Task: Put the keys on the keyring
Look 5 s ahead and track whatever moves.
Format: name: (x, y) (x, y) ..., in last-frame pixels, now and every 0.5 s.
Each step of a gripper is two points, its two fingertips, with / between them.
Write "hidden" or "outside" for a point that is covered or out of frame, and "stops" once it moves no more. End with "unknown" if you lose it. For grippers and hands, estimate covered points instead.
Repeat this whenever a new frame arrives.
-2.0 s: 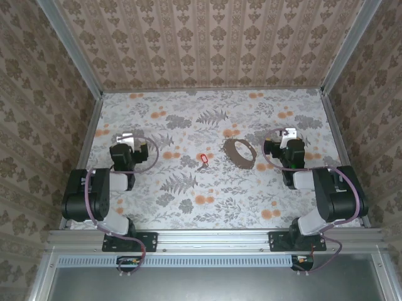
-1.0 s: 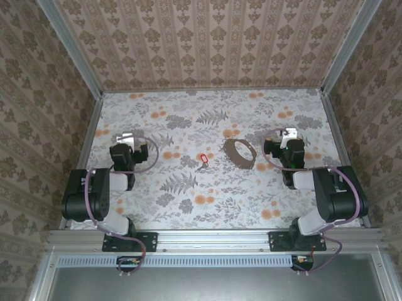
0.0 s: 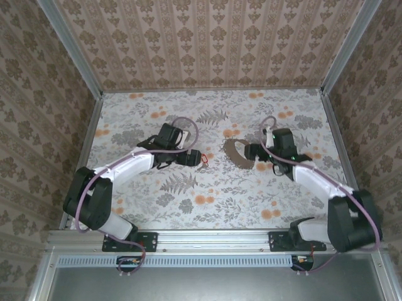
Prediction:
metal plate with keyrings: (239, 154) (239, 154) (239, 154) (239, 154) (239, 154) (238, 152) (230, 146) (228, 162) (226, 173) (223, 178) (219, 183)
robot's left gripper: (179, 155)/(197, 158) (184, 150)/(201, 153) (184, 147)/(200, 149) (184, 147)/(200, 149) (183, 147)/(199, 149) (183, 146)/(199, 148) (187, 145)/(199, 148) (196, 152)/(199, 158) (202, 164)/(204, 170) (208, 170)/(209, 175) (211, 174)/(211, 174)
robot's right gripper: (247, 149)/(267, 148) (235, 133)/(245, 131) (234, 135)/(240, 133) (233, 136)/(238, 134) (232, 136)/(235, 135) (234, 138)/(235, 138) (233, 135)/(233, 135) (219, 153)/(219, 153) (211, 170)/(211, 170) (210, 174)/(210, 173) (211, 174)/(211, 174)

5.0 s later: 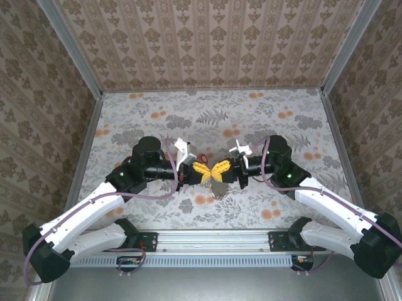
metal plate with keyrings: (219, 183) (213, 185) stops
robot's right gripper: (211, 174)/(211, 174) (211, 179)/(211, 174) (212, 176)/(212, 176) (213, 176)/(213, 169) (218, 180)/(218, 172) (216, 179)/(215, 170) (215, 182)/(214, 174) (217, 184)/(216, 174) (214, 181)/(214, 177) (215, 176)/(215, 175) (216, 177)/(216, 176)

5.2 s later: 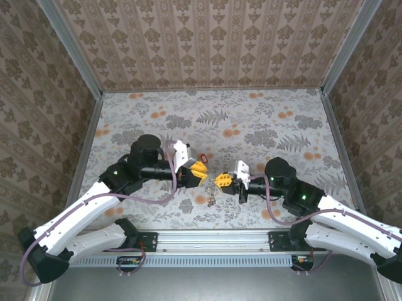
robot's left gripper: (206, 171)/(207, 177) (204, 173)/(204, 181) (207, 169)/(207, 178) (210, 175)/(211, 184) (210, 183)/(210, 183) (210, 181)/(210, 181) (213, 180)/(213, 180) (215, 181)/(215, 181) (214, 180)/(214, 181) (213, 174)/(213, 185) (208, 168)/(208, 178)
robot's right gripper: (215, 182)/(215, 181) (216, 181)/(216, 180) (215, 179)/(215, 178) (214, 181)/(214, 180) (214, 184)/(214, 183) (219, 189)/(222, 177) (220, 187)/(223, 177) (217, 186)/(219, 178) (216, 180)/(216, 180) (217, 175)/(217, 175) (217, 176)/(217, 175)

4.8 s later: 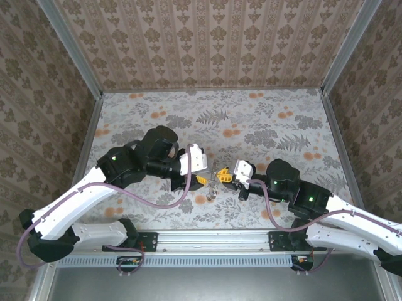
metal plate with keyrings: (213, 182) (214, 185) (217, 187) (215, 189) (210, 188) (214, 192) (214, 190) (216, 187) (216, 187) (210, 187) (212, 187)
robot's left gripper: (205, 171)/(206, 182) (213, 170)/(213, 179) (213, 177)/(213, 177) (212, 177)/(212, 177) (212, 177)/(212, 177) (212, 179)/(212, 179) (213, 179)/(213, 179) (213, 172)/(212, 180) (210, 171)/(210, 180) (212, 173)/(212, 180) (212, 177)/(212, 177)
robot's right gripper: (218, 175)/(218, 174) (216, 176)/(217, 175) (216, 179)/(218, 173) (219, 183)/(222, 172) (220, 184)/(222, 175) (215, 184)/(216, 177) (214, 181)/(215, 180) stops

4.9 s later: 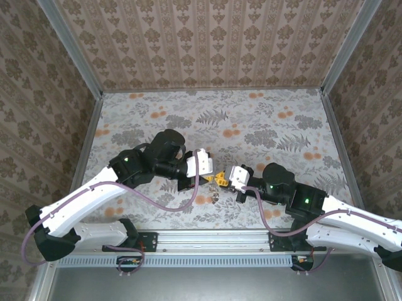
metal plate with keyrings: (213, 187) (209, 187) (203, 193) (198, 195) (194, 190) (191, 186) (191, 185) stops
robot's left gripper: (211, 177)/(211, 177) (209, 175)/(209, 175) (202, 193)/(202, 193) (194, 193)/(194, 193) (182, 178)/(182, 178) (184, 176)/(184, 176) (185, 173)/(185, 173) stops
robot's right gripper: (215, 178)/(216, 178) (215, 185)/(220, 170) (226, 153)/(240, 138) (210, 147)/(223, 140) (203, 156)/(210, 152) (199, 162)/(204, 158) (199, 164)/(204, 160) (201, 166)/(206, 162) (204, 170)/(209, 167) stops

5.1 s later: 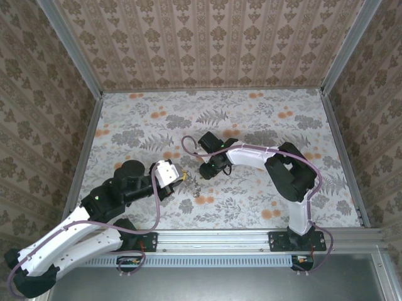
key with red tag: hidden hidden (210, 176) (211, 177) (211, 177) (211, 178) (211, 177) (211, 181) (210, 184) stops
robot's right gripper: (205, 174)/(211, 169) (206, 172)/(210, 168) (211, 172)/(212, 171) (210, 175)/(214, 172) (206, 173)/(212, 168) (206, 176)/(211, 171) (209, 173)/(210, 172) (211, 174)/(212, 174) (210, 177)/(211, 176) stops

